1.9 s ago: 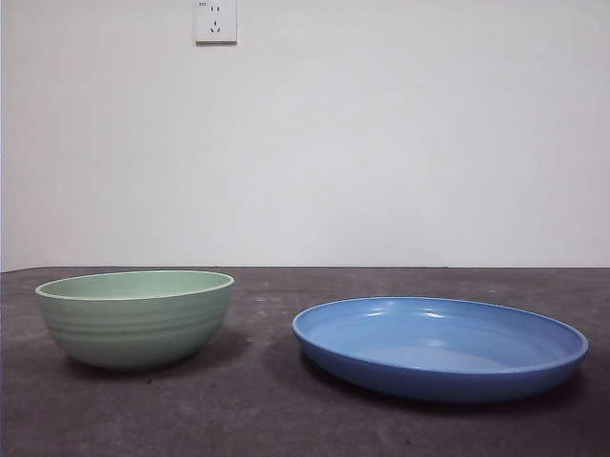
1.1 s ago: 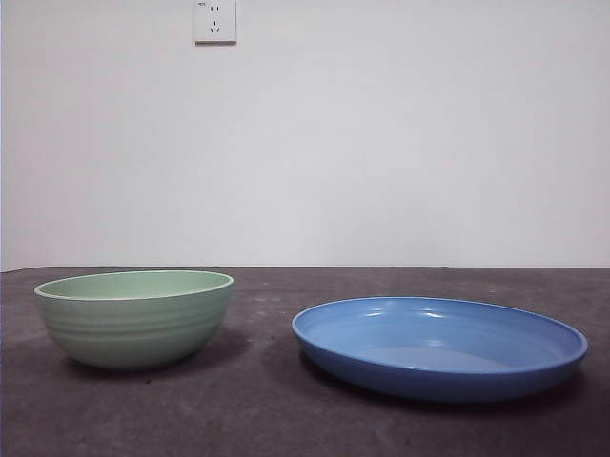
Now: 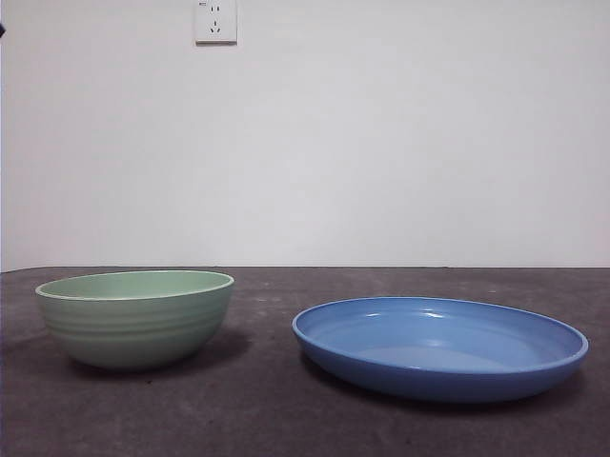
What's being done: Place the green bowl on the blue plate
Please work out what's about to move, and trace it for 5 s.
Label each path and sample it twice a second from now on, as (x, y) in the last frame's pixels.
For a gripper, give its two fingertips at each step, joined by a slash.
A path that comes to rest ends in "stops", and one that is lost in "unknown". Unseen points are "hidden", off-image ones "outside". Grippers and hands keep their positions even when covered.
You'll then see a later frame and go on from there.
green bowl: (135, 320) (135, 320) (135, 320) (135, 320) (135, 320) (135, 320) (135, 320) (135, 320) (135, 320) (129, 317) (134, 298)
left gripper: outside (23, 18)/(15, 28) (27, 13)/(17, 29) outside (57, 10)/(0, 46) (83, 144)/(0, 181) (103, 241)/(5, 279) (121, 276)/(24, 316) (114, 300)/(43, 325) (80, 310)/(50, 318) (74, 283)/(60, 286)

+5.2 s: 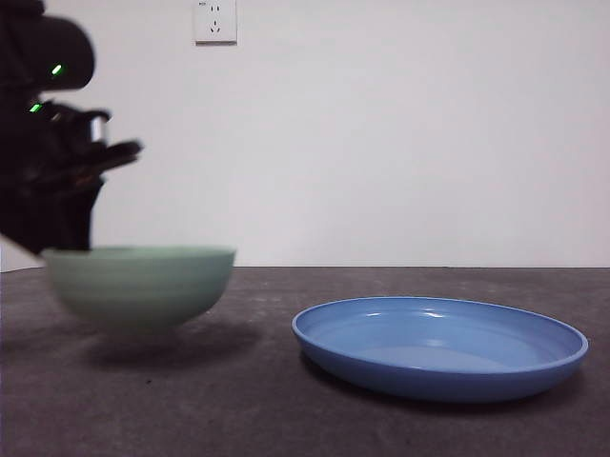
green bowl: (139, 288) (236, 229) (358, 255) (421, 292) (423, 311) stops
left gripper: (80, 265)/(66, 268) (178, 210)/(164, 215) (295, 239)/(282, 244) (354, 272)/(340, 276) (373, 285)/(331, 293) (387, 210)/(300, 238) (373, 97)/(278, 148) outside outside outside outside

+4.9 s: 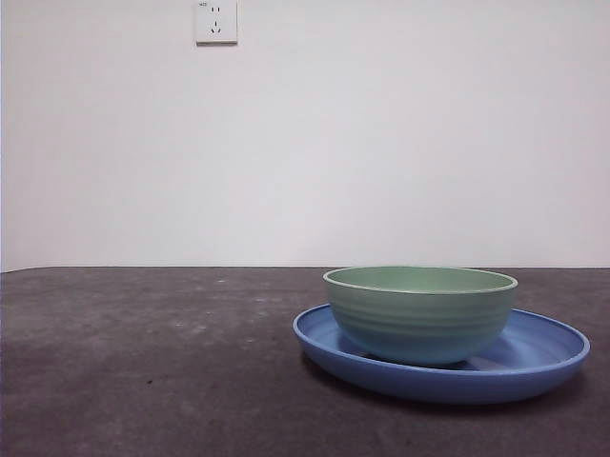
green bowl: (420, 315) (420, 315) (420, 315) (420, 315) (420, 313) (410, 285) (308, 261) (263, 291) (262, 316) stops
blue plate: (440, 349) (440, 349) (440, 349) (440, 349) (441, 347) (432, 319) (321, 298) (276, 328) (274, 353) stops
right gripper: outside (546, 162)/(608, 200) (541, 240)/(604, 273) (534, 313)/(573, 329) (525, 342)/(541, 341) (515, 305)/(530, 304) (419, 289)/(433, 289) (384, 317)/(399, 317) (379, 322)/(401, 331) (393, 228)/(446, 265) (459, 103)/(553, 167)

